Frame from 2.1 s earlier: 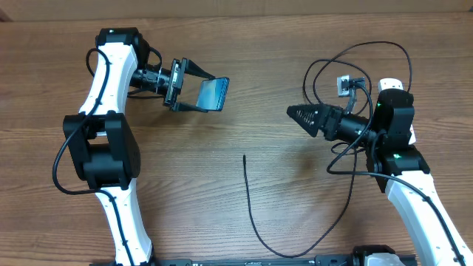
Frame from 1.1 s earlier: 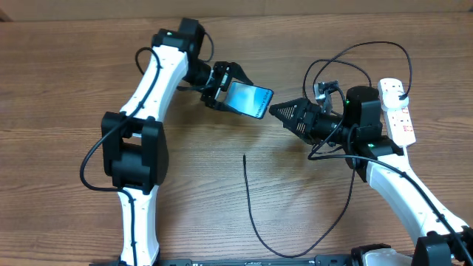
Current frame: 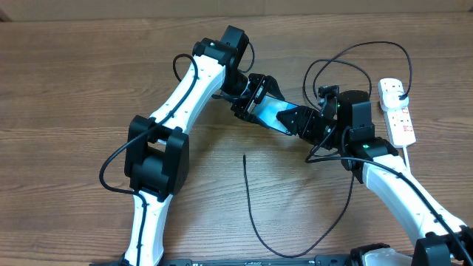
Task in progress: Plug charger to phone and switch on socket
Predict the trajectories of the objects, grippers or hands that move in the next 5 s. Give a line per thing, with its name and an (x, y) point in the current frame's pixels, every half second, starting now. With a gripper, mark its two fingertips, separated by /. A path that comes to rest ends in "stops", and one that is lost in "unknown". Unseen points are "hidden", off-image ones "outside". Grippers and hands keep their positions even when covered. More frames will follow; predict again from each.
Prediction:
Galaxy smartphone with blue screen: (276, 115) (280, 117) (281, 117) (282, 117) (285, 117) (292, 117) (300, 115) (290, 103) (290, 86) (289, 76) (295, 62)
robot's left gripper: (269, 123)/(282, 100) (274, 125)/(287, 102) (275, 126)/(288, 103) (275, 126)/(288, 103) (272, 129)/(289, 99) (266, 123)/(285, 91) (251, 110)/(270, 80) (258, 88)/(273, 60) (257, 81)/(270, 53) (268, 66)/(283, 37) (277, 58)/(291, 27)
robot's right gripper: (279, 116)/(290, 122) (281, 117)/(288, 121) (284, 118)/(287, 120) (286, 119)/(287, 119) (287, 119)/(287, 119) (293, 119)/(293, 119) (306, 117)/(306, 117) (299, 105)/(299, 105) (300, 90)/(300, 90) (297, 79)/(297, 79) (303, 65)/(303, 65)

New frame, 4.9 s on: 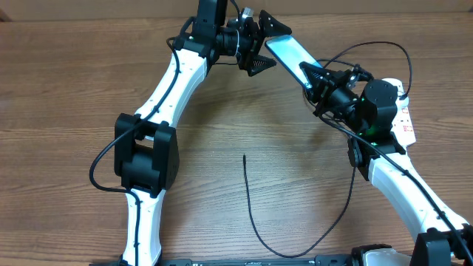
Galaxy smartphone with blue screen: (294, 63) (298, 60) (299, 59) (300, 59) (301, 59) (303, 57) (304, 57) (304, 57) (301, 57) (281, 48) (226, 44)
robot's left gripper: (275, 61)/(290, 30) (285, 53)/(297, 20) (292, 49)/(302, 24) (293, 47)/(301, 26) (295, 40)/(298, 33) (297, 38)/(298, 35) (300, 37)/(300, 36) (300, 37)/(300, 36) (298, 35)/(299, 35) (277, 25)/(277, 25) (221, 21)/(221, 21)
robot's right gripper: (302, 66)/(302, 66) (304, 64)/(304, 64) (305, 65)/(305, 65) (306, 64)/(306, 64) (306, 63)/(306, 63) (306, 63)/(306, 63) (307, 63)/(307, 63) (308, 61)/(307, 65) (311, 51)/(302, 72) (309, 49)/(297, 80) (294, 62)/(289, 89)

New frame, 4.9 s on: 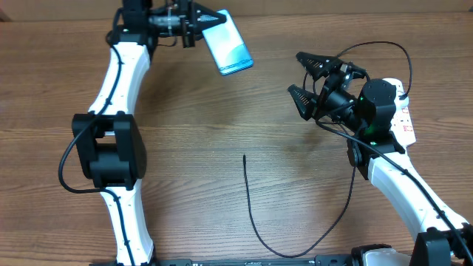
Galaxy smartphone with blue screen: (226, 43) (223, 51) (222, 55) (222, 55) (212, 51) (209, 49) (208, 49) (208, 49) (208, 49) (209, 47) (209, 39)
black charger cable plug: (245, 160) (245, 160) (245, 160) (245, 160) hidden hidden hidden hidden (242, 115) (238, 98) (247, 80)
robot's left gripper: (226, 19)/(226, 19) (225, 25)/(225, 24) (225, 28)/(225, 27) (224, 28)/(224, 28) (212, 25)/(212, 24) (207, 23)/(207, 23) (207, 22)/(207, 22) (207, 23)/(207, 22) (207, 23)/(207, 22) (207, 22)/(207, 21) (205, 12)/(205, 12)
robot's right gripper: (298, 57)/(291, 86) (278, 105)/(288, 124) (254, 151)/(279, 156) (251, 162)/(278, 162) (243, 166)/(268, 164) (237, 169)/(258, 167) (245, 166)/(249, 166) (248, 167)/(248, 167) (250, 137)/(250, 137) (234, 106)/(234, 106) (250, 87)/(250, 87)

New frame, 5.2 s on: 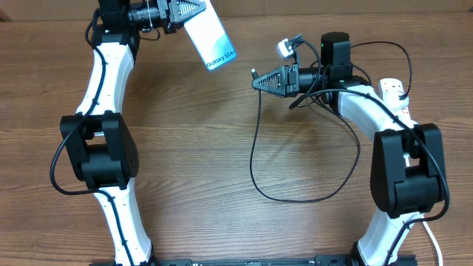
Galaxy smartphone with blue screen: (209, 34) (209, 33) (209, 28) (208, 24) (211, 26) (213, 28) (214, 29) stops
black charger cable plug: (254, 75) (251, 80) (241, 72) (235, 66) stops
robot's left gripper: (204, 5)/(204, 5) (204, 4)/(204, 4) outside outside outside outside outside outside outside stops
robot's right gripper: (254, 84)/(254, 84) (250, 89)/(250, 89) (235, 81)/(235, 81) (235, 75)/(235, 75) stops

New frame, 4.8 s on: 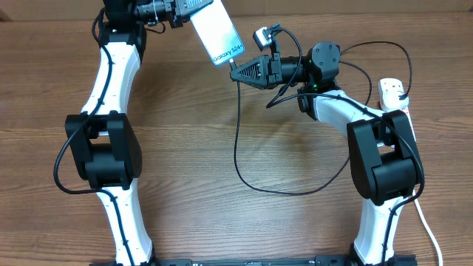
Galaxy smartphone with blue screen: (216, 30) (216, 32) (217, 34) (217, 35) (214, 37) (210, 37) (215, 39) (227, 45) (229, 64) (230, 86) (241, 103)
black charger cable plug: (233, 64) (232, 68) (232, 70) (232, 71) (228, 76) (223, 79) (228, 81) (239, 87) (239, 103) (240, 121) (247, 136)
robot's left gripper: outside (214, 1)/(214, 1) (216, 3)/(216, 3) (217, 4)/(217, 4) (221, 10)/(221, 10) (209, 7)/(208, 7) (209, 8)/(209, 8) (228, 17)/(228, 16) (227, 42)/(227, 42) (231, 66)/(231, 66) (245, 87)/(245, 87)
robot's right gripper: (232, 74)/(232, 74) (231, 75)/(231, 75) (232, 78)/(232, 78) (232, 79)/(232, 79) (233, 73)/(230, 75) (244, 67)/(241, 73) (271, 67)/(272, 83) (279, 73)/(291, 89) (284, 73)/(299, 89) stops

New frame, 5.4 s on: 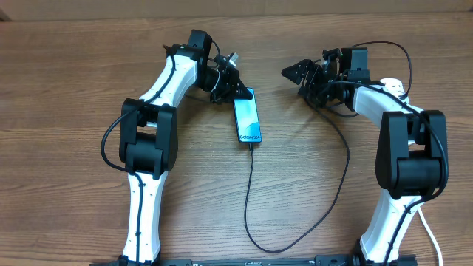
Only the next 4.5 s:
robot's left gripper: (250, 96)/(250, 96) (248, 97)/(248, 97) (248, 99)/(249, 99) (248, 101)/(249, 101) (245, 104)/(250, 102) (243, 105)/(257, 98) (236, 108)/(260, 93) (227, 110)/(253, 93) (220, 112)/(246, 95) (166, 83)/(201, 72)

